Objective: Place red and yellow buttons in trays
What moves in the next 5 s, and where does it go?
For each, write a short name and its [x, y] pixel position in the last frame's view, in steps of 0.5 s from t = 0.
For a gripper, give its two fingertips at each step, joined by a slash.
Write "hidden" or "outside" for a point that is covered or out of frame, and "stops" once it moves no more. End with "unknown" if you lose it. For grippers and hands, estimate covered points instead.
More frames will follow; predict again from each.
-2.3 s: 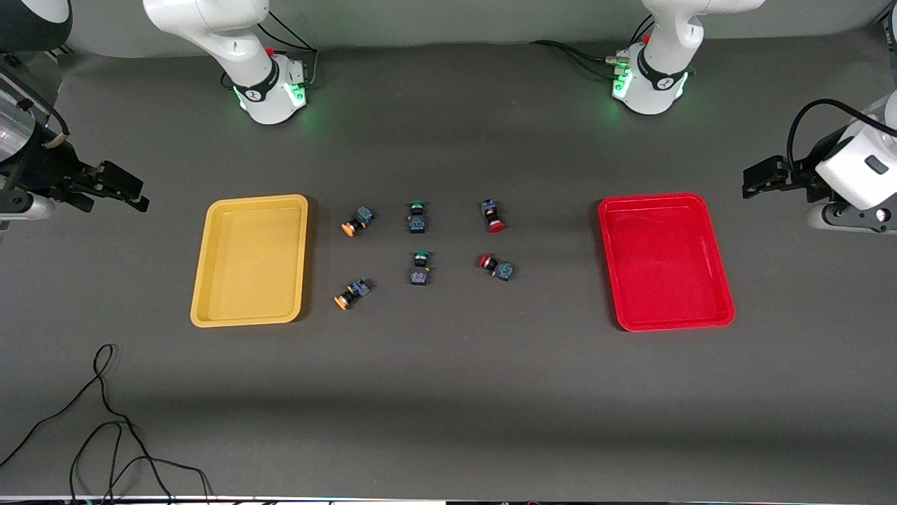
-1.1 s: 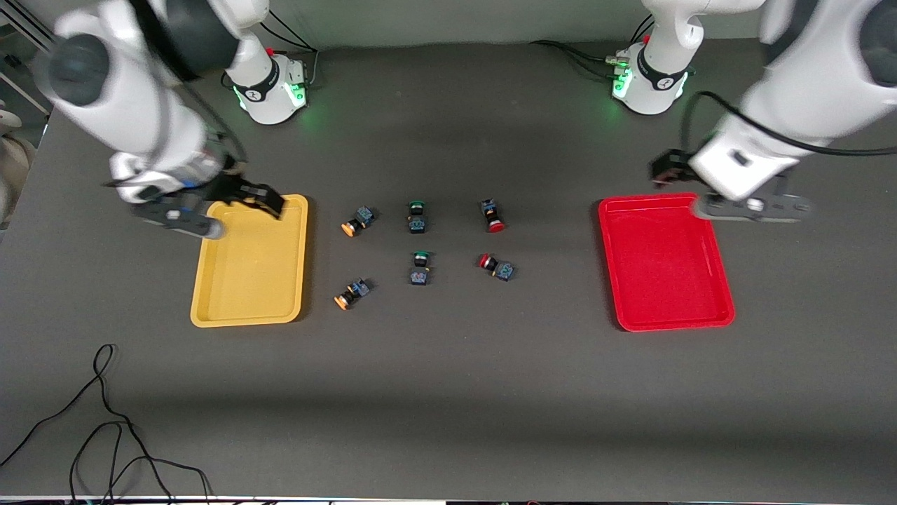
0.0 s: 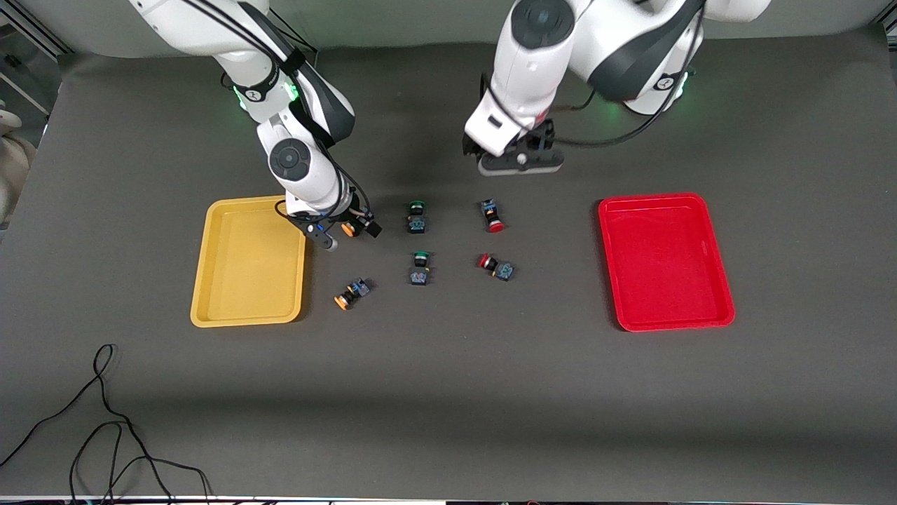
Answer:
yellow push button: [357, 220] [357, 220] [357, 220] [333, 226] [309, 231] [290, 230] [272, 228] [262, 228] stops
red push button: [492, 215] [492, 215] hidden hidden hidden hidden hidden [662, 245] [655, 253] [648, 261] [648, 262]
robot's left gripper: [480, 159]/[526, 156] [480, 194]/[519, 190] [481, 224]/[516, 215] [481, 226]/[511, 215] [487, 221]/[498, 217] [514, 236]/[526, 232] [618, 227]/[633, 227] [647, 255]/[660, 257] [641, 266]/[653, 266] [647, 262]/[686, 261] [580, 262]/[622, 254]
robot's right gripper: [348, 211]/[375, 231] [355, 209]/[381, 229] [359, 210]/[376, 223] [362, 215]/[373, 224] [327, 221]/[339, 232] [243, 227]/[255, 237] [262, 221]/[273, 230] [266, 219]/[277, 228] [255, 216]/[279, 236] [228, 238]/[256, 260] [238, 277]/[267, 306]

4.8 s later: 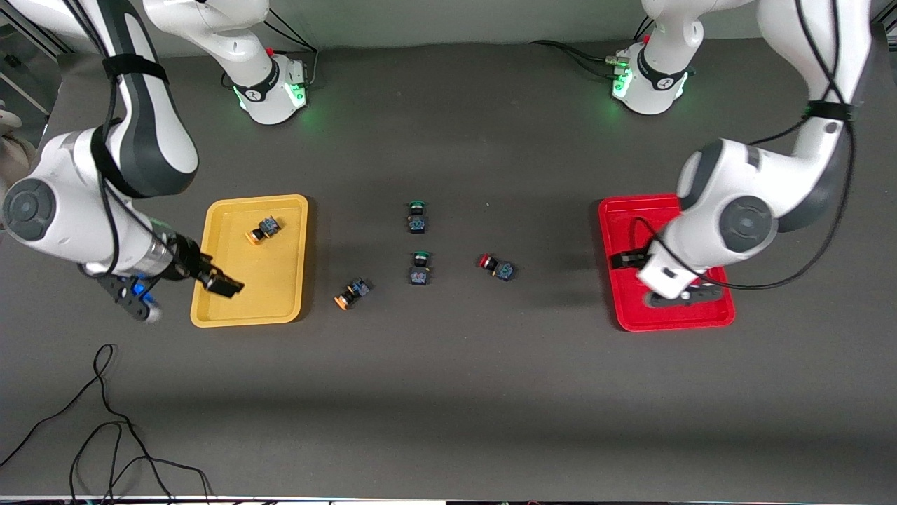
yellow push button: [352, 293] [352, 293] [352, 293] [353, 295] [320, 290] [253, 278] [193, 273] [206, 277] [236, 279] [242, 280] [247, 280]
red push button: [496, 267] [496, 267] [496, 267] [496, 267] [505, 265] [523, 263] [585, 261] [667, 262] [690, 261] stops
robot's left gripper: [621, 265]/[663, 259] [527, 260]/[565, 245] [489, 274]/[512, 245] [496, 284]/[513, 253] [496, 283]/[510, 259] [509, 284]/[517, 270] [578, 273]/[593, 263] [673, 267]/[690, 263] [681, 267]/[698, 267] [691, 266]/[730, 265] [744, 231]/[794, 233]
robot's right gripper: [212, 261]/[241, 287] [301, 283]/[326, 315] [333, 283]/[357, 310] [345, 277]/[367, 299] [354, 284]/[363, 293] [303, 275]/[313, 287] [184, 254]/[193, 265] [223, 267]/[231, 277] [249, 272]/[256, 281] [247, 269]/[261, 286] [217, 263]/[239, 289]

